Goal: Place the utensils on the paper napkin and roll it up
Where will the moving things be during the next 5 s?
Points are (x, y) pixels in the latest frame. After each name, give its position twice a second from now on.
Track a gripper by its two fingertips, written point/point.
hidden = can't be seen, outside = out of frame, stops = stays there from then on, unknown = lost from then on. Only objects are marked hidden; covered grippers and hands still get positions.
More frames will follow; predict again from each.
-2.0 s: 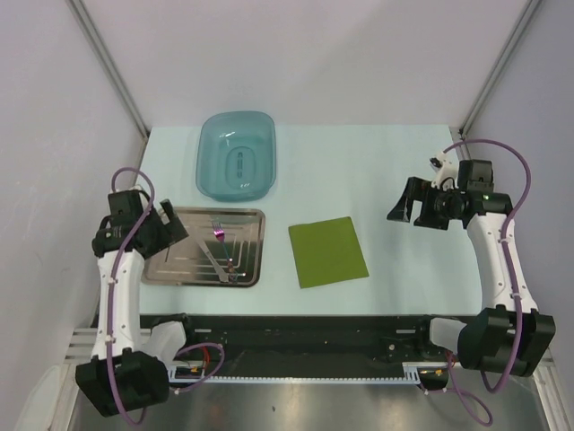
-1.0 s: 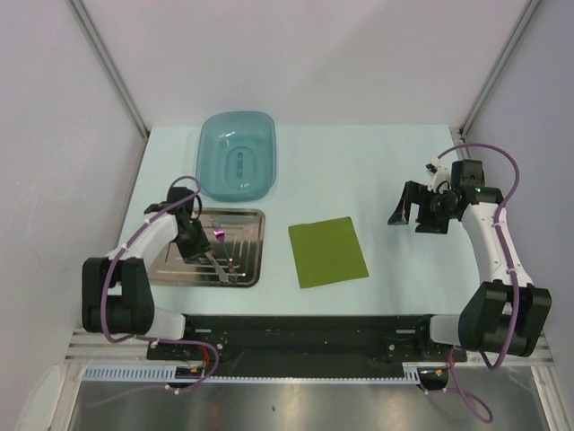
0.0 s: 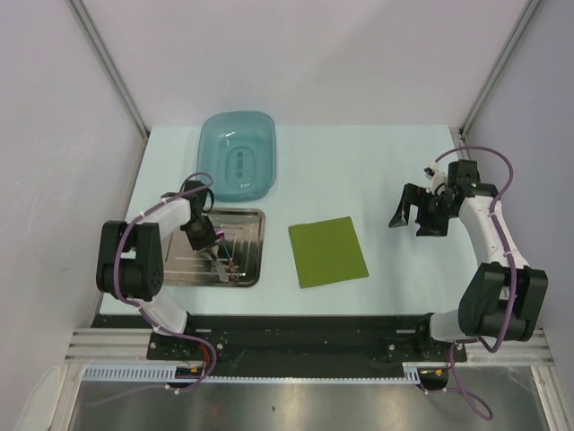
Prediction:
silver knife: (209, 256) (204, 238) (232, 209) (315, 201) (330, 219) (333, 230) stops
robot's left gripper: (212, 257)/(214, 256) (192, 253)/(192, 253) (235, 195)/(235, 195) (308, 209)/(308, 209) (326, 227)/(326, 227) (330, 236)/(330, 236) (329, 240)/(329, 240) (329, 240)/(329, 240) (327, 229)/(336, 232) (241, 215)/(252, 215) (218, 242)/(225, 241)

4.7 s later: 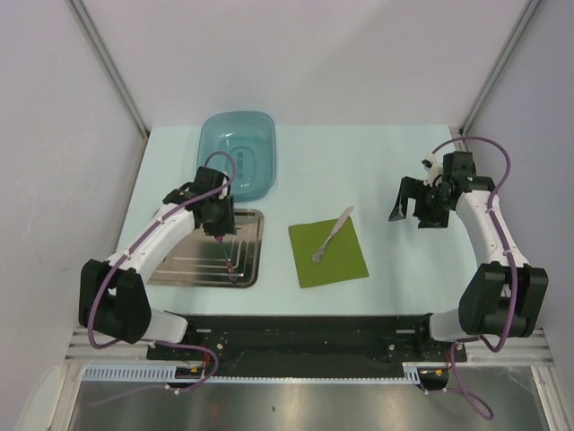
iridescent purple fork: (224, 251) (224, 251) (221, 251) (209, 231) (281, 208) (328, 227) (336, 230) (339, 236) stops
robot's left gripper: (225, 233)/(235, 232) (218, 248)/(224, 246) (222, 249)/(223, 249) (203, 233)/(203, 233) (289, 196)/(289, 196) (330, 229)/(330, 229) (339, 233)/(339, 233) (341, 239)/(341, 239) (340, 240)/(340, 240) (338, 236)/(340, 237) (318, 217)/(332, 221)
robot's right gripper: (391, 218)/(418, 225) (391, 219)/(419, 226) (392, 221)/(419, 228) (391, 219)/(419, 226) (391, 217)/(418, 224) (393, 218)/(420, 225) (393, 220)/(419, 228) (393, 222)/(419, 230) (393, 223)/(420, 232) (391, 225)/(417, 233) (371, 243)/(389, 251)

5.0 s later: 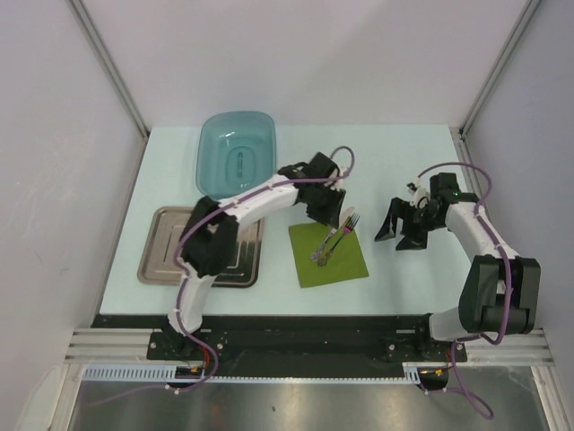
robot's left gripper: (327, 224)/(337, 226) (284, 194)/(305, 196) (275, 200)/(296, 201) (273, 201)/(294, 201) (274, 202)/(294, 202) (273, 206)/(293, 206) (273, 206)/(293, 207) (273, 207)/(293, 208) (275, 216)/(294, 219) (292, 217)/(305, 223) (290, 226)/(299, 230)
robot's right gripper: (376, 239)/(396, 247) (351, 263)/(365, 268) (358, 262)/(373, 266) (354, 268)/(368, 272) (362, 265)/(362, 265) (365, 255)/(372, 257) (357, 265)/(364, 267) (363, 265)/(363, 265) (368, 260)/(368, 260) (359, 259)/(371, 262) (359, 264)/(366, 266)

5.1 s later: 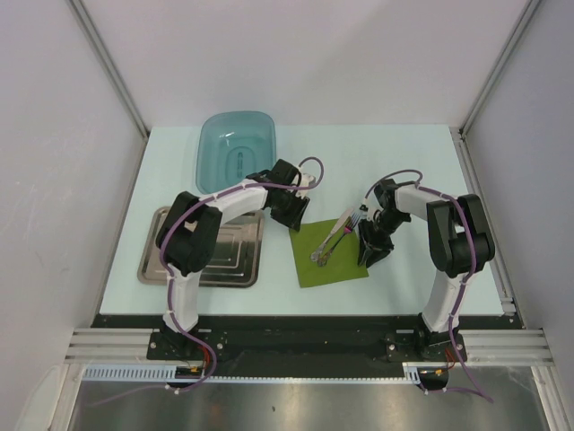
green paper napkin: (328, 252) (328, 251) (328, 250) (329, 250) (334, 251) (337, 251) (337, 251) (337, 251) (337, 250) (338, 247) (338, 245)
robot's left gripper: (290, 226)/(299, 230) (290, 226)/(297, 230) (291, 229)/(296, 231) (290, 227)/(297, 231) (292, 226)/(303, 233) (308, 248)/(314, 270) (336, 279)/(334, 296) (338, 287)/(338, 292) (341, 282)/(341, 282) (342, 275)/(342, 275) (343, 262)/(343, 262)
robot's right gripper: (359, 264)/(366, 266) (361, 265)/(361, 265) (360, 261)/(360, 261) (365, 256)/(365, 256) (374, 252)/(374, 252) (375, 245)/(375, 245) (375, 246)/(375, 246) (375, 247)/(375, 247) (369, 246)/(378, 248) (369, 239)/(377, 240) (357, 251)/(360, 252)

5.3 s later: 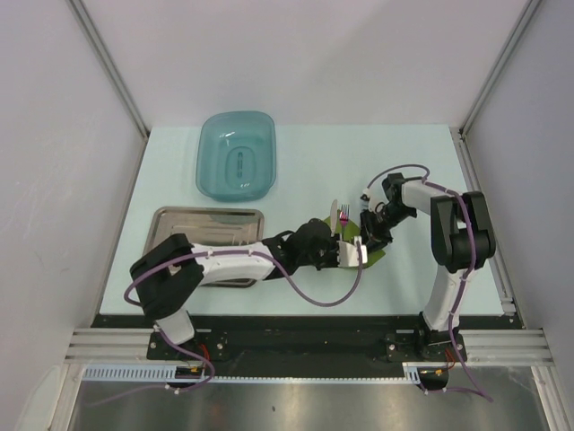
robot's left gripper: (343, 252)/(343, 252) (341, 243)/(341, 243) (339, 242)/(339, 242) (338, 240)/(338, 240) (335, 238)/(336, 240) (318, 239)/(324, 247) (319, 256)/(320, 256) (315, 251)/(317, 252) (324, 254)/(325, 255) (321, 260)/(321, 260) (321, 260)/(321, 260)
robot's right gripper: (357, 254)/(360, 255) (360, 243)/(364, 246) (353, 245)/(362, 250) (350, 255)/(356, 258) (353, 258)/(353, 258) (354, 259)/(354, 259) (355, 260)/(355, 260) (354, 260)/(354, 260) (354, 260)/(354, 260) (354, 251)/(357, 252) (346, 253)/(348, 253)

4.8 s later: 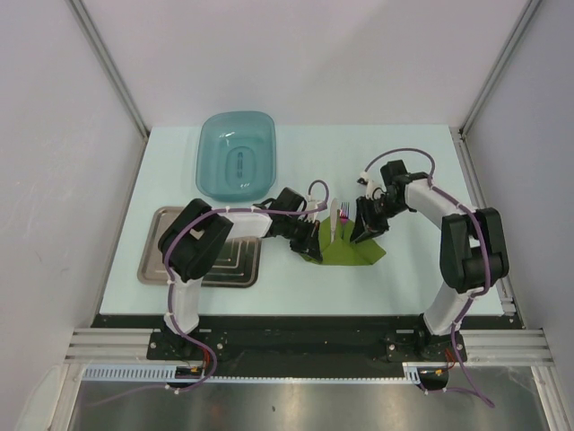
green paper napkin: (341, 244) (341, 244) (341, 244) (341, 244) (341, 244) (339, 243) (338, 242) (337, 242) (332, 242) (329, 242) (327, 242)
robot's right gripper: (351, 241)/(355, 241) (347, 261)/(348, 261) (347, 262)/(349, 262) (360, 247)/(369, 250) (373, 246)/(392, 253) (357, 243)/(371, 252) (357, 240)/(363, 246) (357, 245)/(363, 250) (346, 248)/(350, 250) (338, 249)/(339, 249) (332, 251)/(333, 251)

